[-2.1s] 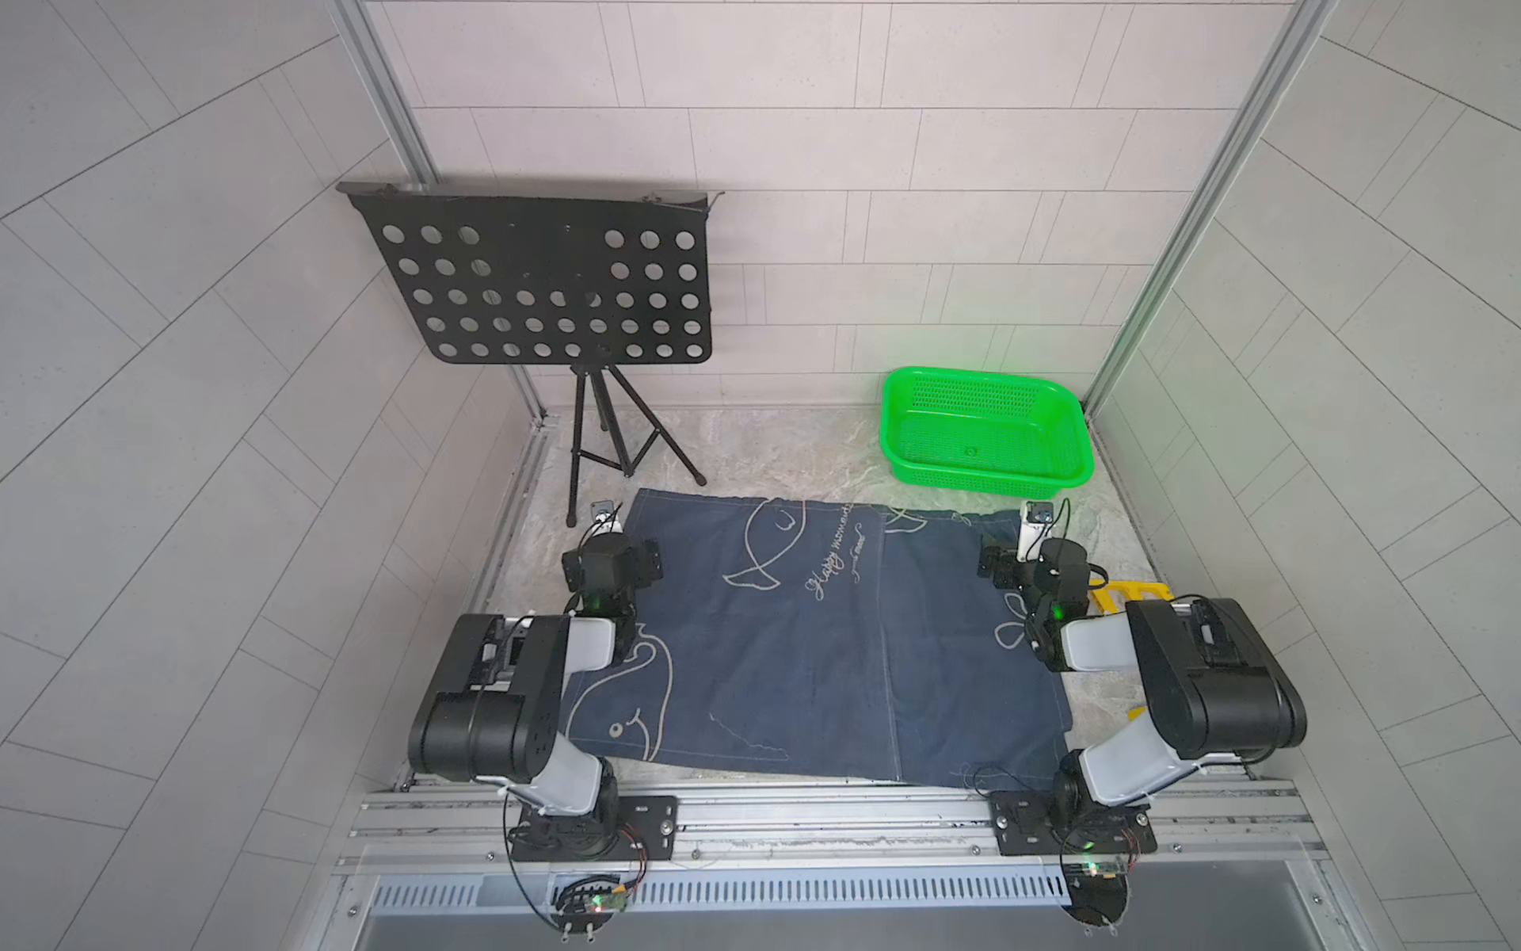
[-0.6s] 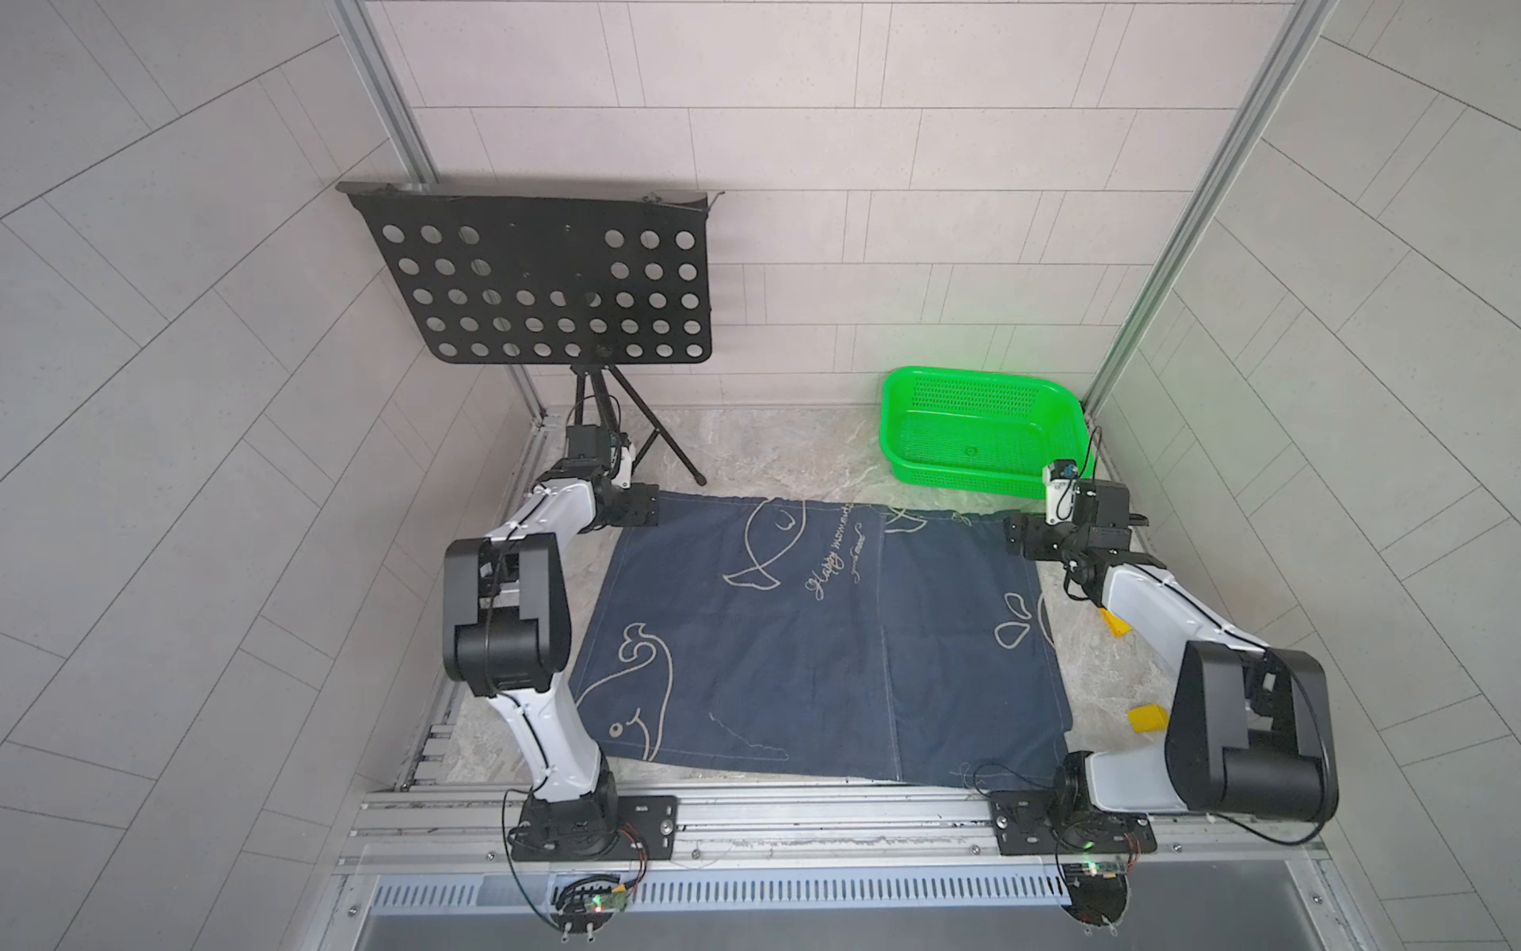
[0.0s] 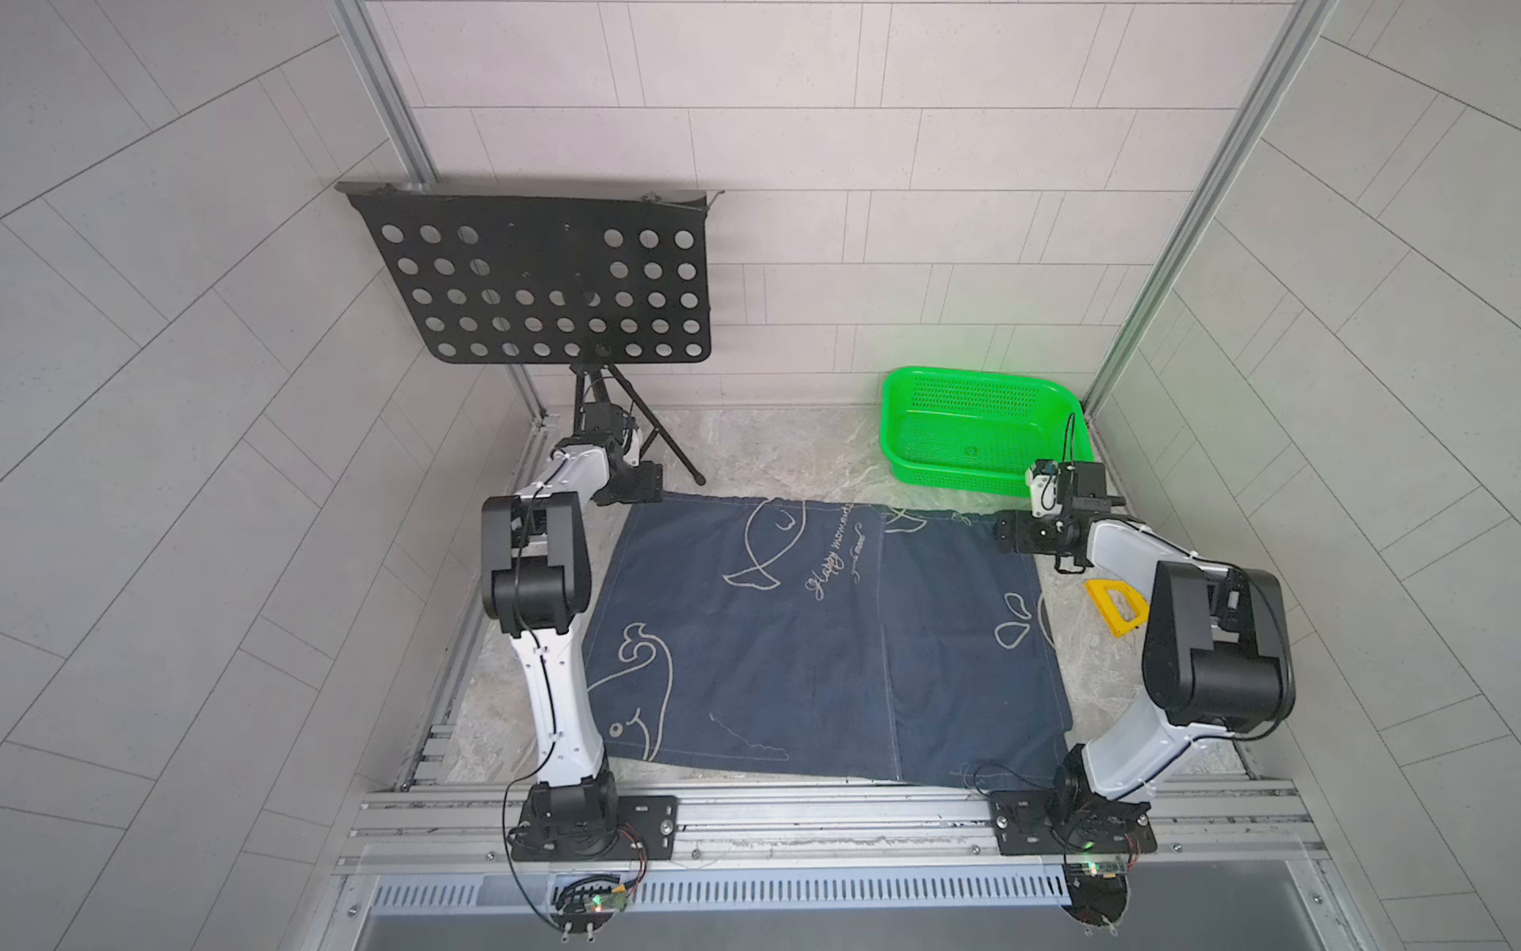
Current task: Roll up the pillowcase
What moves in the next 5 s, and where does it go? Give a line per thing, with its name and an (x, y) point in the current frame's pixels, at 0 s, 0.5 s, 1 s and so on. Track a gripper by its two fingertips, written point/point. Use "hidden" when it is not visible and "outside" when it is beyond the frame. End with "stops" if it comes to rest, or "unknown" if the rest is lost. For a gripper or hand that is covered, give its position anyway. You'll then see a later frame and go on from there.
left gripper: (661, 471)/(658, 499) (661, 471)/(656, 499) (661, 475)/(655, 503) (661, 481)/(658, 509) (656, 487)/(656, 515) stops

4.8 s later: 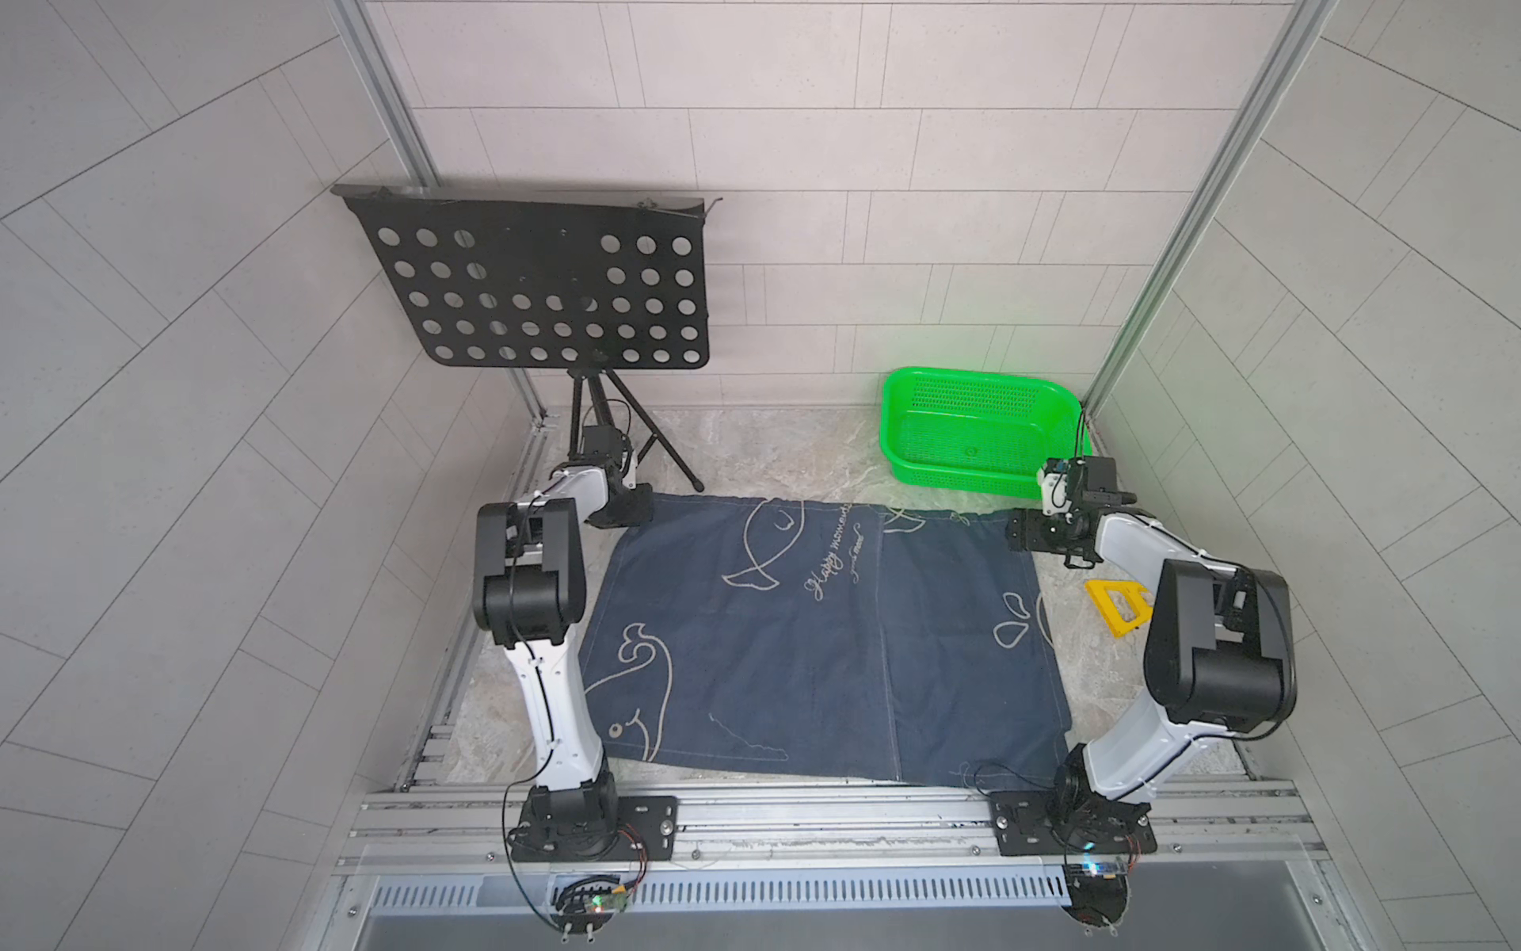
dark blue pillowcase: (818, 642) (818, 642) (818, 642) (819, 636) (824, 606) (823, 563) (822, 573) (822, 602) (822, 618) (822, 633) (822, 648)
left gripper: (649, 490)/(649, 521) (655, 494)/(653, 519) (652, 500)/(652, 513) (644, 490)/(644, 500) (638, 472)/(638, 482) (633, 446)/(633, 455) (625, 478)/(625, 487) (621, 544)/(619, 554) (618, 606)/(616, 614) (615, 635)/(612, 642) (612, 656)/(608, 663)
right gripper: (1008, 514)/(1008, 544) (1000, 508)/(998, 533) (1000, 508)/(998, 521) (1016, 495)/(1015, 505) (1037, 477)/(1037, 486) (1041, 448)/(1041, 458) (1049, 482)/(1049, 492) (1047, 566)/(1049, 576) (1044, 634)/(1046, 642) (1049, 659)/(1052, 666) (1055, 674)/(1059, 681)

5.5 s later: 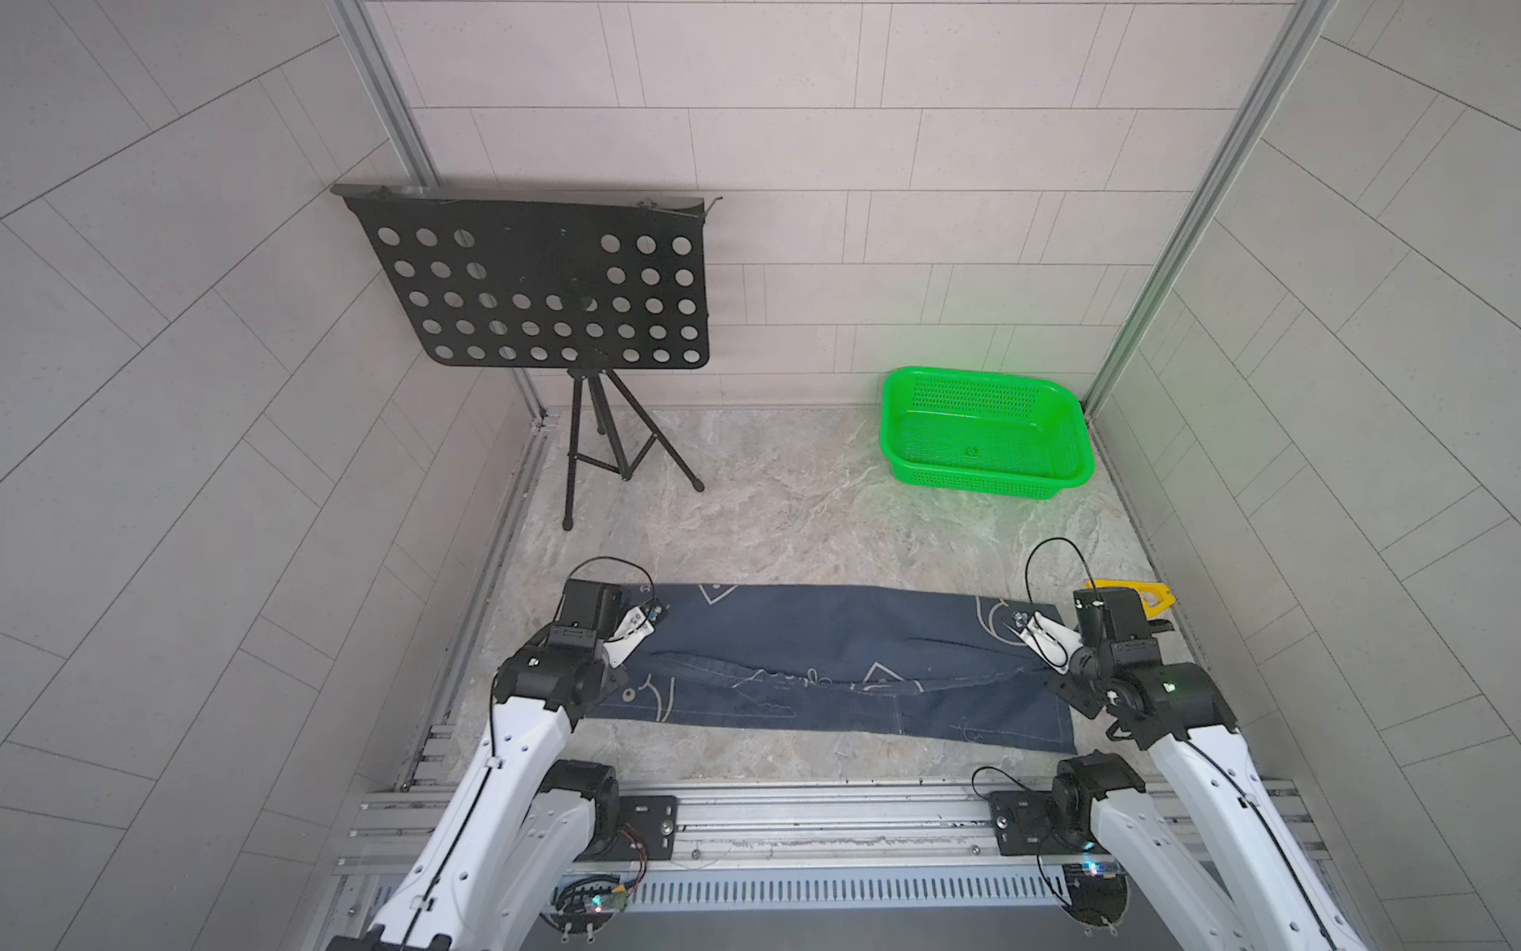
dark blue pillowcase: (822, 663) (822, 663) (822, 666) (822, 670) (821, 670) (820, 668) (820, 635) (822, 621) (820, 656) stops
left gripper: (608, 678)/(604, 685) (607, 679)/(602, 686) (606, 693)/(601, 700) (607, 703)/(603, 710) (612, 678)/(607, 686) (617, 636)/(612, 643) (630, 549)/(625, 556) (630, 521)/(625, 528) (620, 606)/(616, 613) (612, 644)/(607, 651) (608, 660)/(604, 667)
right gripper: (1062, 689)/(1067, 697) (1069, 689)/(1074, 697) (1066, 705)/(1071, 712) (1059, 718)/(1064, 726) (1057, 701)/(1062, 708) (1055, 670)/(1060, 677) (1058, 578)/(1060, 585) (1053, 559)/(1055, 566) (1058, 632)/(1062, 640) (1064, 670)/(1069, 677) (1070, 686)/(1075, 693)

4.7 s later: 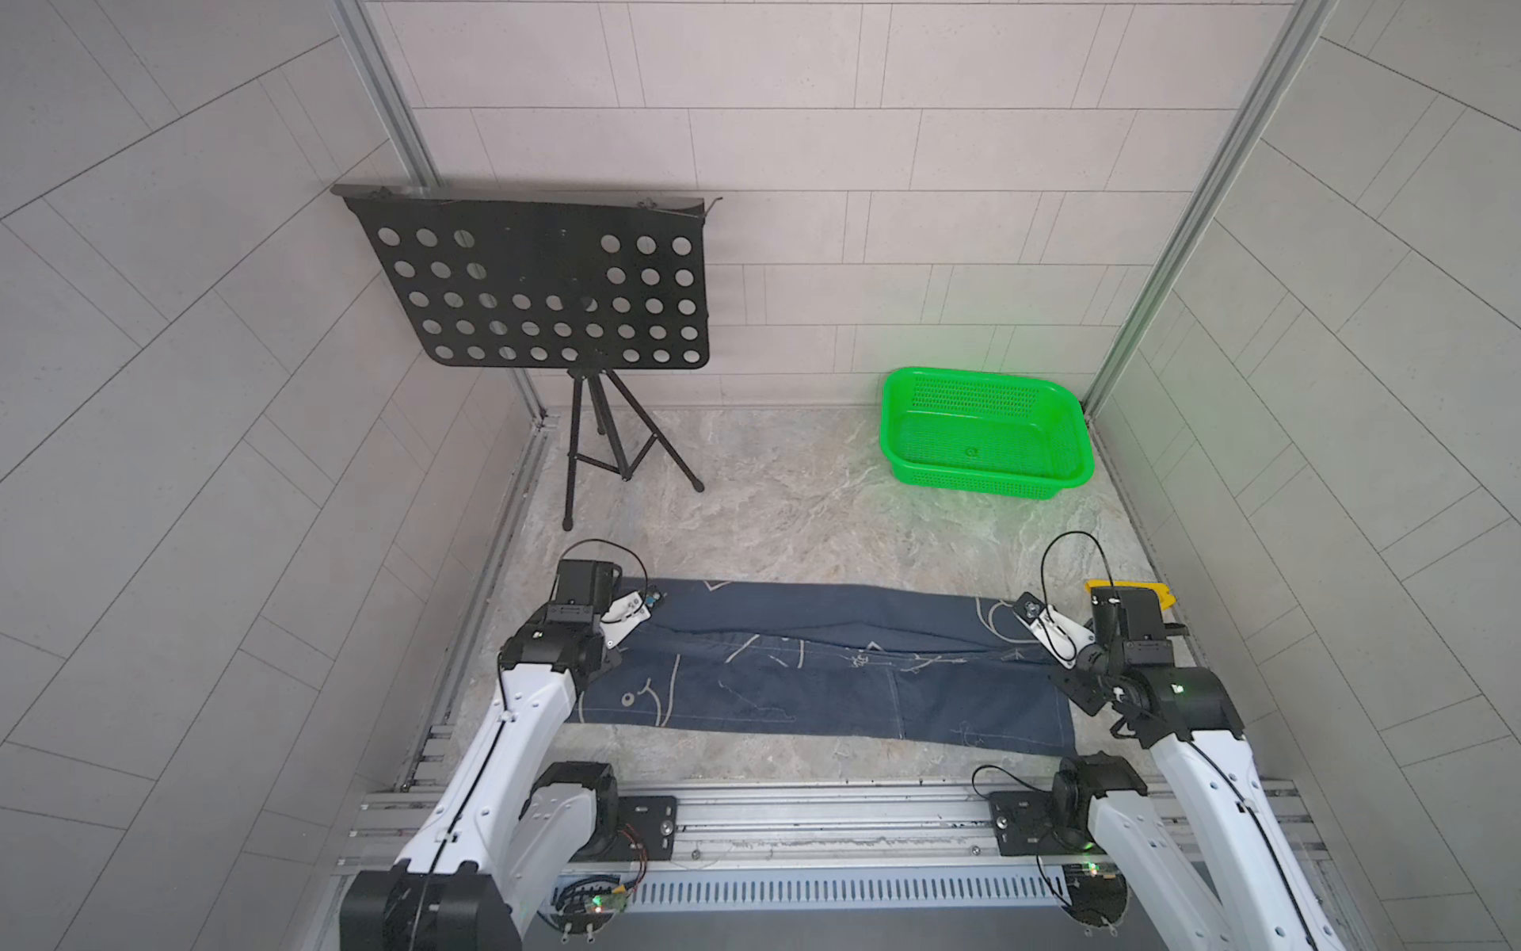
dark blue pillowcase: (820, 663) (820, 666) (820, 666) (820, 666) (820, 666) (820, 666) (820, 666) (803, 654) (787, 635) stops
left gripper: (608, 659)/(604, 666) (608, 661)/(604, 668) (608, 682)/(604, 689) (608, 687)/(601, 694) (582, 654)/(559, 668) (663, 684)/(622, 692) (682, 678)/(639, 685) (654, 666)/(622, 679) (627, 637)/(597, 656) (722, 594)/(690, 617) (843, 651)/(804, 668)
right gripper: (1067, 685)/(1072, 692) (1072, 687)/(1077, 694) (1062, 711)/(1067, 718) (1060, 716)/(1069, 725) (1072, 697)/(1105, 716) (1038, 714)/(1079, 726) (1020, 711)/(1058, 720) (1004, 673)/(1041, 686) (979, 609)/(1012, 628) (1011, 569)/(1016, 602) (1023, 570)/(1014, 602)

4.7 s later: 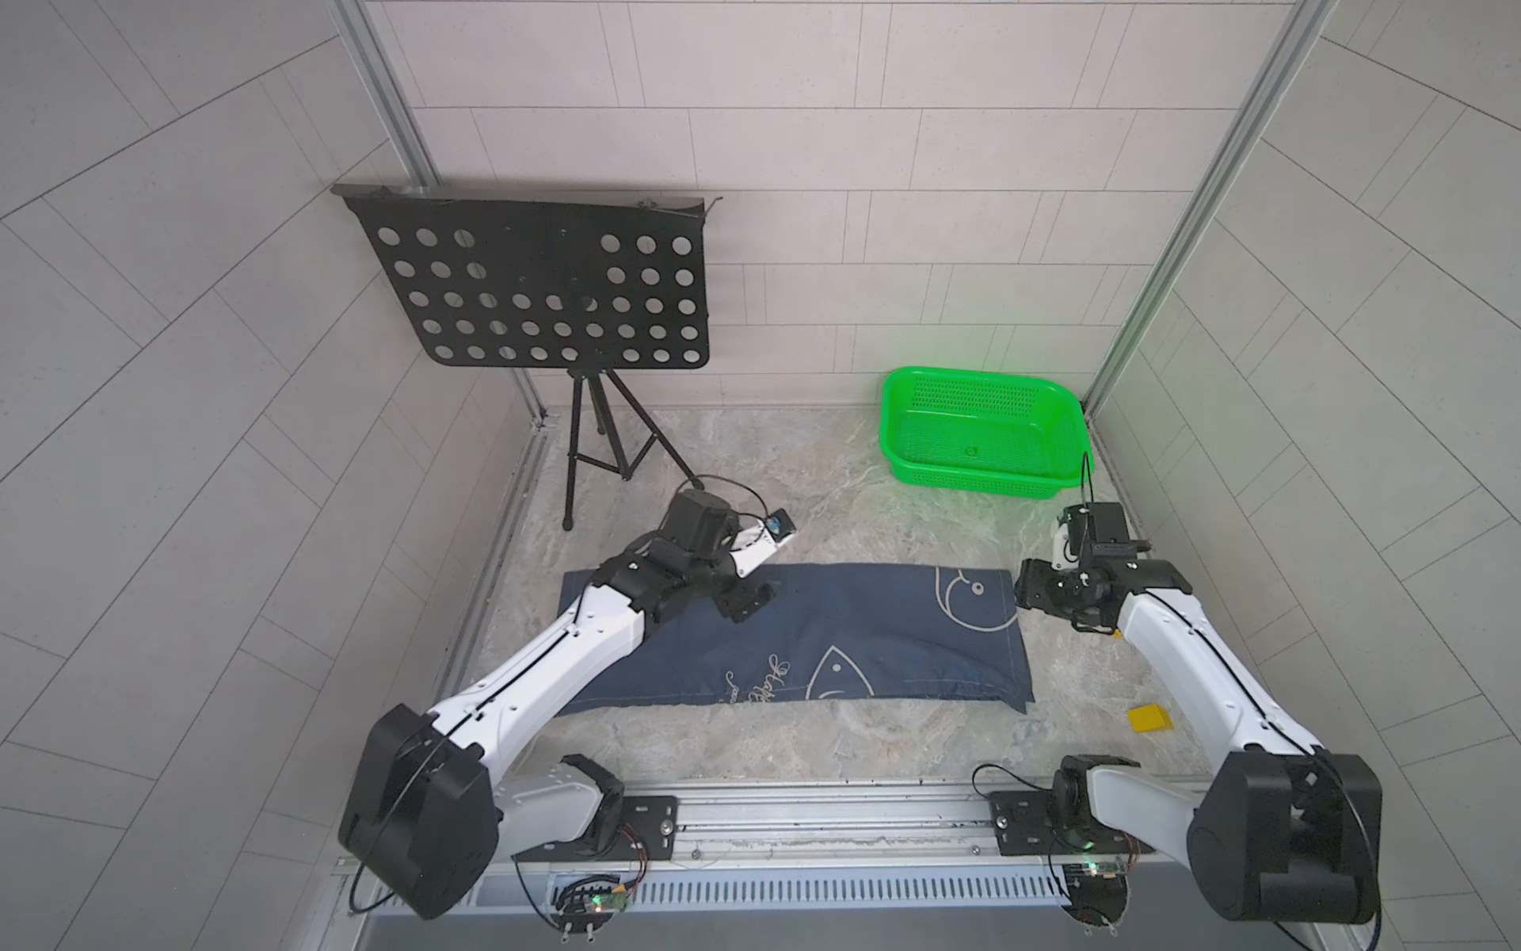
left gripper: (770, 597)/(737, 621) (891, 687)/(848, 699) (908, 687)/(863, 694) (909, 692)/(864, 698) (921, 689)/(876, 695) (957, 673)/(917, 685) (974, 673)/(939, 692) stops
right gripper: (1024, 568)/(1020, 604) (1022, 571)/(1010, 602) (1015, 566)/(1008, 597) (1017, 562)/(1009, 591) (1022, 567)/(1011, 597) (1023, 582)/(1009, 612) (1017, 575)/(1003, 604) (1018, 573)/(1003, 606) (1020, 568)/(1003, 599) (1005, 550)/(992, 576) (996, 556)/(989, 571)

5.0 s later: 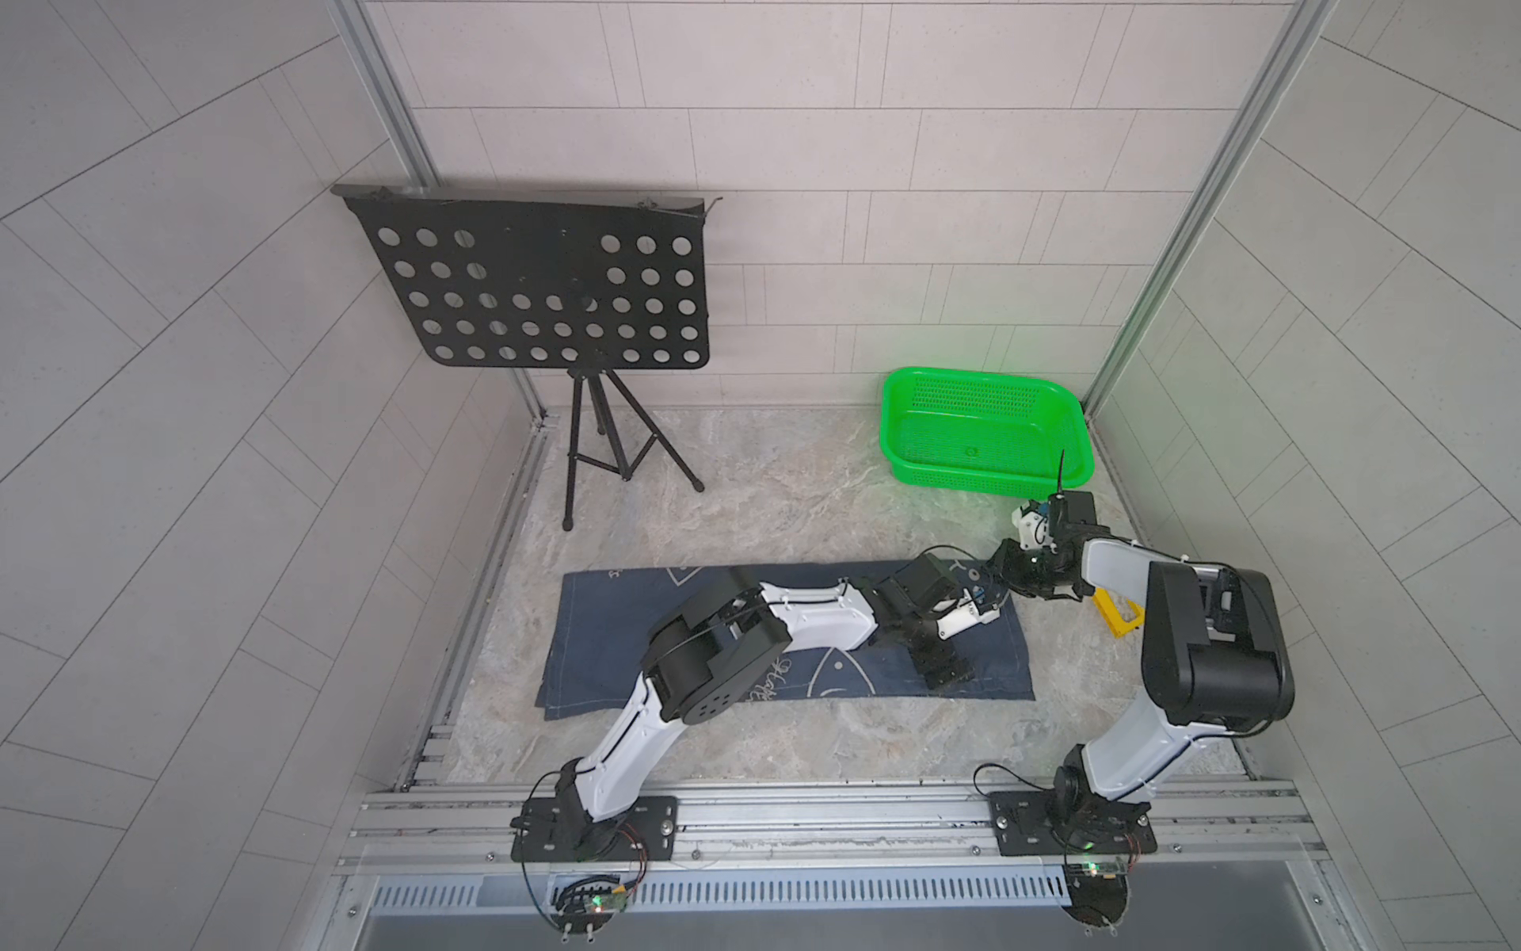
left gripper: (972, 675)/(936, 692) (964, 662)/(928, 679) (951, 628)/(915, 649) (877, 585)/(844, 611) (863, 593)/(832, 619) (860, 593)/(829, 619) (872, 585)/(842, 610) (909, 589)/(885, 610) (932, 592)/(909, 612) stops
right gripper: (996, 556)/(989, 571) (991, 561)/(987, 572) (972, 566)/(972, 575) (939, 573)/(941, 582) (913, 573)/(915, 582) (900, 567)/(902, 586) (930, 558)/(930, 587) (957, 594)/(955, 629) (951, 625)/(945, 659) (956, 620)/(944, 648) (975, 593)/(960, 617)

